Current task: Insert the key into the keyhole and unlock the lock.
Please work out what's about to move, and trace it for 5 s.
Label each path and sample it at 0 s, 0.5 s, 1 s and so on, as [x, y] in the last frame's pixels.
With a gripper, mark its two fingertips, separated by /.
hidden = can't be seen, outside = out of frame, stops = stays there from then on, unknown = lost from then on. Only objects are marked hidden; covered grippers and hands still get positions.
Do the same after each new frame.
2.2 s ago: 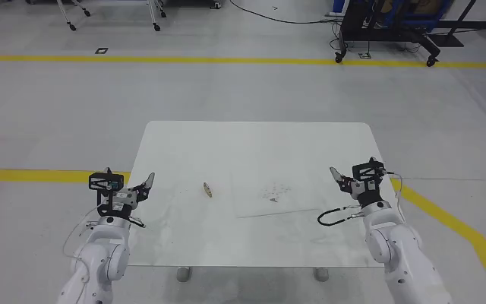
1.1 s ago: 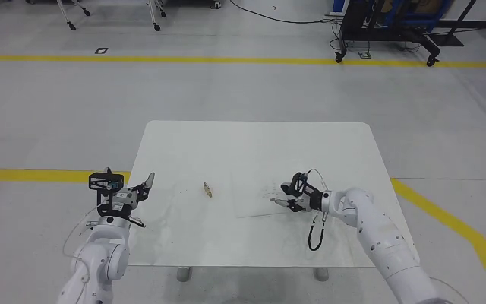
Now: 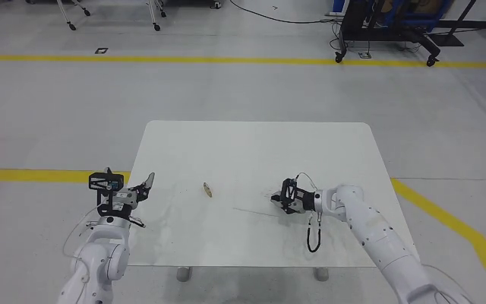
small silver key: [274, 199] [276, 199] [281, 179] [282, 170] [276, 163] [272, 162] [268, 162] [265, 162] [264, 163] stops
robot's left gripper: [110, 169]/[158, 175] [110, 169]/[158, 175] [109, 169]/[158, 175] [110, 169]/[158, 175] [199, 156]/[216, 159] [256, 163]/[244, 154] [255, 166]/[254, 170] [260, 169]/[261, 170] stops
robot's right gripper: [270, 201]/[270, 201] [272, 200]/[272, 199] [273, 184]/[273, 184] [285, 160]/[285, 160] [276, 159]/[276, 159] [277, 154]/[277, 154] [274, 155]/[274, 155] [267, 155]/[267, 155] [265, 157]/[265, 157] [263, 158]/[263, 158] [262, 160]/[262, 160]

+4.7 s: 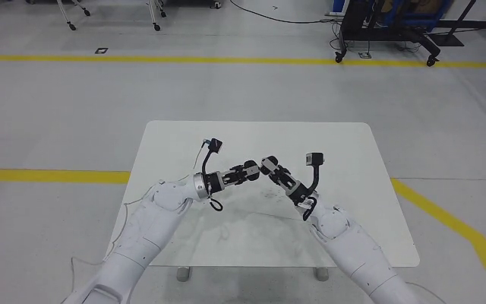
small silver key: [261, 165] [261, 165] [259, 166] [258, 165] [257, 162] [260, 170] [263, 179] [265, 188] [267, 190] stops
robot's left gripper: [260, 168]/[260, 168] [257, 164]/[257, 164] [256, 164]/[256, 164] [258, 166]/[258, 166] [255, 163]/[255, 163] [252, 159]/[252, 159] [259, 178]/[259, 178] [263, 190]/[263, 190] stops
robot's right gripper: [263, 159]/[263, 159] [263, 160]/[263, 160] [260, 162]/[260, 162] [260, 162]/[260, 162] [262, 161]/[262, 162] [267, 163]/[265, 166] [277, 196]/[284, 171] [272, 189]/[273, 178] [269, 191]/[269, 183] [269, 190]/[269, 190] [271, 189]/[271, 189]

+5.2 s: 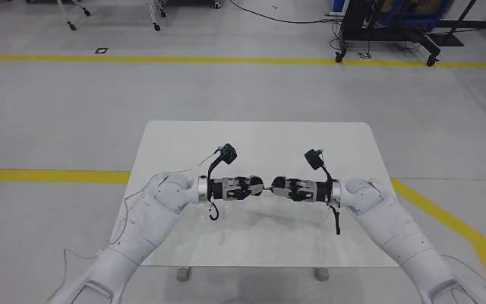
robot's left gripper: [265, 188]/[265, 188] [265, 188]/[265, 188] [262, 180]/[264, 184] [241, 160]/[254, 182] [192, 156]/[215, 187] [191, 163]/[208, 198] [198, 167]/[207, 205] [210, 173]/[214, 197] [211, 179]/[213, 193] [204, 168]/[210, 200] [207, 185]/[208, 193]

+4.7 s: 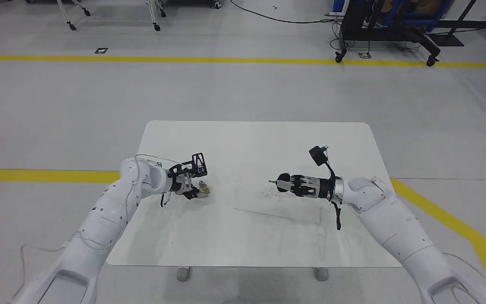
small silver key: [274, 182] [274, 182] [274, 182] [274, 182] [274, 182] [274, 182] [271, 177] [268, 169] [269, 161] [271, 155] [269, 156]
brass padlock: [205, 188] [207, 187] [208, 187] [209, 188] [208, 190] [208, 187] [219, 183] [231, 172] [240, 161] [246, 152] [250, 154]
robot's left gripper: [201, 172]/[207, 200] [209, 189]/[209, 190] [209, 188]/[209, 189] [210, 186]/[211, 192] [211, 190]/[212, 192] [214, 181]/[214, 182] [218, 184]/[218, 185] [242, 157]/[242, 157] [248, 157]/[248, 157] [254, 146]/[254, 146] [253, 145]/[253, 145]
robot's right gripper: [275, 182]/[275, 182] [275, 182]/[275, 182] [275, 182]/[275, 182] [275, 182]/[275, 182] [275, 182]/[275, 182] [275, 182]/[275, 182] [273, 181]/[273, 181] [269, 166]/[269, 166] [267, 163]/[267, 163] [274, 153]/[274, 153] [274, 152]/[274, 152]

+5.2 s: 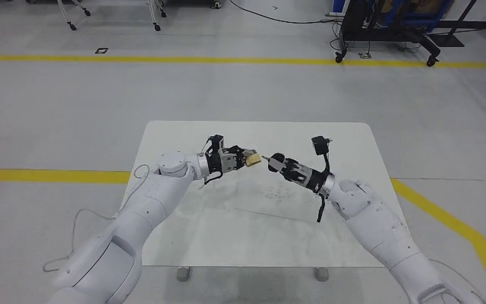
small silver key: [267, 159] hidden hidden hidden [274, 169] [273, 168] stops
brass padlock: [252, 158] [256, 160] [260, 162] [263, 163] stops
robot's left gripper: [257, 154]/[257, 153] [269, 154]/[269, 154] [266, 161]/[266, 161] [268, 162]/[268, 161] stops
robot's right gripper: [268, 159]/[268, 159] [272, 166]/[272, 166] [272, 166]/[272, 166] [283, 165]/[283, 164] [276, 168]/[276, 168] [272, 170]/[272, 170] [276, 167]/[276, 167] [274, 168]/[274, 168] [273, 168]/[273, 167] [271, 167]/[270, 167] [273, 176]/[271, 158]

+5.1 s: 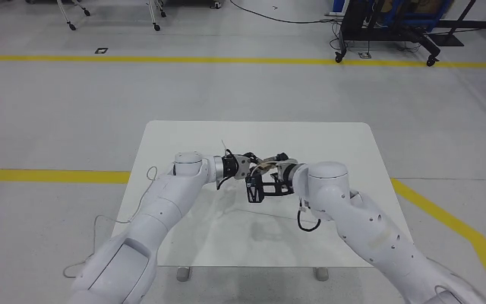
small silver key: [270, 166] [272, 163] [274, 163] [275, 164] [273, 163] [271, 155] [272, 156] [273, 157] [279, 153] stops
brass padlock: [266, 163] [267, 159] [270, 157] [271, 157] [270, 156] [267, 147] [268, 148] [269, 150] [271, 147] stops
robot's left gripper: [270, 164]/[270, 164] [271, 157]/[271, 156] [274, 153]/[274, 153] [276, 155]/[276, 154] [278, 152]/[278, 152] [272, 143]/[272, 142] [273, 144]/[273, 144] stops
robot's right gripper: [272, 176]/[270, 157] [274, 166]/[274, 166] [270, 179]/[270, 179] [272, 171]/[273, 171] [271, 170]/[271, 169] [270, 173]/[276, 158] [267, 167]/[274, 153] [271, 160]/[271, 160] [280, 156]/[280, 155] [280, 158]/[284, 152] [302, 160]/[330, 129]

